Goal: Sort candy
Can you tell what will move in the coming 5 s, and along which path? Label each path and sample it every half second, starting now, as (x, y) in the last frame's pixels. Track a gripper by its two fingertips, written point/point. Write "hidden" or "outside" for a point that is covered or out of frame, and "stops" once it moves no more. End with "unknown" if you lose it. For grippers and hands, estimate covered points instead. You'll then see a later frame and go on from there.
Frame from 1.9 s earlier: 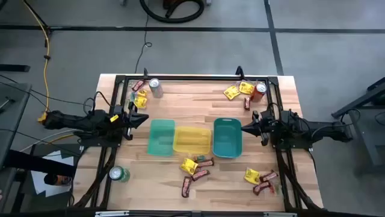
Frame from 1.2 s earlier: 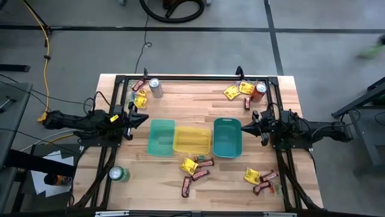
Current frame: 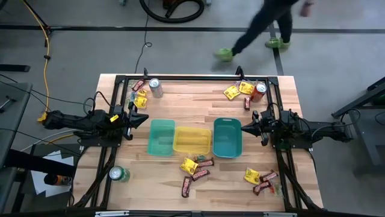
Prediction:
robot's right gripper: (241, 129)/(241, 129) (241, 129)/(241, 129) (241, 129)/(241, 129) (241, 129)/(241, 129) (241, 129)/(241, 129) (241, 129)/(241, 129) (241, 129)/(241, 129) (241, 129)/(241, 129) (252, 105)/(252, 105) (234, 93)/(235, 92) (223, 92)/(229, 89)

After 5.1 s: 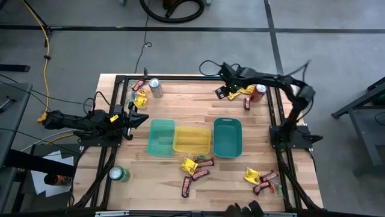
yellow candy packet: (232, 92) (232, 92) hidden hidden hidden hidden hidden (185, 139) stops
yellow candy packet: (189, 166) (189, 166) (189, 166) (189, 166) (189, 166) (189, 166) (189, 166) (189, 166) (189, 165) (187, 163) (184, 145)
robot's right gripper: (224, 93)/(230, 90) (227, 94)/(232, 92) (222, 96)/(222, 95) (217, 97)/(217, 97) (202, 138)/(202, 138) (195, 145)/(195, 141) (192, 165)/(191, 156) (189, 173)/(188, 164) (192, 172)/(192, 164) (191, 168)/(191, 168) (187, 148)/(187, 148)

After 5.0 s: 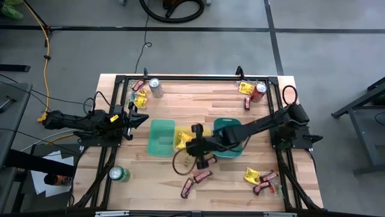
yellow candy packet: (184, 145) hidden (199, 144) stops
yellow candy packet: (252, 176) (252, 176) (252, 176) (252, 176) (252, 176) (251, 176) (229, 164) (206, 153) (189, 141) (189, 145) (189, 145)
robot's left gripper: (148, 117)/(148, 117) (148, 117)/(148, 117) (149, 117)/(149, 117) (149, 117)/(149, 117) (149, 117)/(149, 117) (149, 117)/(149, 117) (149, 117)/(149, 117) (149, 117)/(149, 117) (149, 117)/(149, 117) (149, 117)/(149, 117) (145, 107)/(145, 107)
robot's right gripper: (187, 148)/(187, 148) (192, 142)/(193, 140) (204, 153)/(203, 142) (251, 179)/(252, 169) (253, 175)/(258, 167) (255, 176)/(256, 173) (253, 178)/(253, 178) (203, 157)/(203, 157) (194, 140)/(196, 137) (193, 136)/(196, 129) (208, 111)/(212, 105)

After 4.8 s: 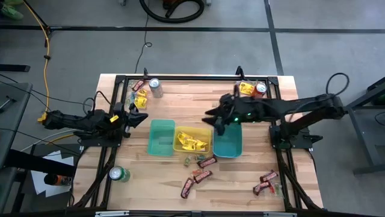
yellow candy packet: (140, 102) (140, 102) hidden hidden hidden (159, 109) (186, 133) (200, 144) stops
robot's left gripper: (148, 115)/(148, 115) (147, 95)/(149, 97) (135, 102)/(142, 103) (137, 102)/(144, 103) (144, 105)/(145, 105) (159, 114)/(159, 114) (189, 139)/(189, 139) (191, 139)/(193, 145) (171, 105)/(176, 112) (164, 95)/(169, 101) (163, 96)/(168, 102)
robot's right gripper: (202, 119)/(205, 113) (210, 101)/(215, 96) (212, 93)/(216, 87) (212, 91)/(216, 85) (210, 95)/(214, 91) (205, 100)/(208, 96) (210, 98)/(212, 93) (216, 98)/(218, 91) (219, 90)/(224, 86) (233, 79)/(240, 77) (238, 85)/(244, 83)

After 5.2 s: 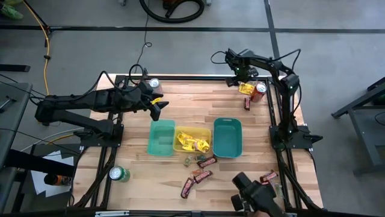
yellow candy packet: (246, 88) (247, 88) (239, 88) (204, 116) (193, 131) (186, 135) stops
robot's left gripper: (163, 96)/(168, 102) (163, 96)/(168, 102) (160, 93)/(165, 99) (159, 91)/(165, 97) (161, 90)/(166, 96) (161, 90)/(166, 96) (152, 85)/(159, 89) (137, 92)/(142, 97) (139, 94)/(143, 100) (143, 94)/(145, 98) (144, 94)/(144, 94)
robot's right gripper: (238, 86)/(244, 84) (240, 90)/(244, 87) (233, 88)/(233, 88) (201, 120)/(201, 120) (192, 131)/(192, 130) (200, 137)/(201, 129) (218, 117)/(221, 109) (218, 116)/(222, 108) stops

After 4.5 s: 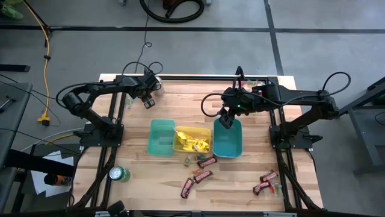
yellow candy packet: hidden hidden hidden hidden hidden hidden (147, 92) (160, 98) (180, 124) (191, 140) (194, 142)
robot's left gripper: (143, 94)/(145, 98) (144, 94)/(144, 94) (141, 94)/(143, 97) (140, 93)/(143, 100) (141, 93)/(145, 100) (141, 93)/(142, 96) (142, 100)/(142, 100) (154, 91)/(154, 91) (181, 126)/(181, 126) (193, 141)/(193, 142) (186, 128)/(188, 136)
robot's right gripper: (218, 113)/(223, 106) (218, 113)/(223, 106) (218, 113)/(223, 106) (218, 113)/(223, 106) (218, 111)/(223, 105) (218, 111)/(223, 105) (218, 112)/(223, 105) (214, 111)/(218, 103) (225, 111)/(228, 102) (230, 116)/(233, 107) (232, 121)/(235, 113)

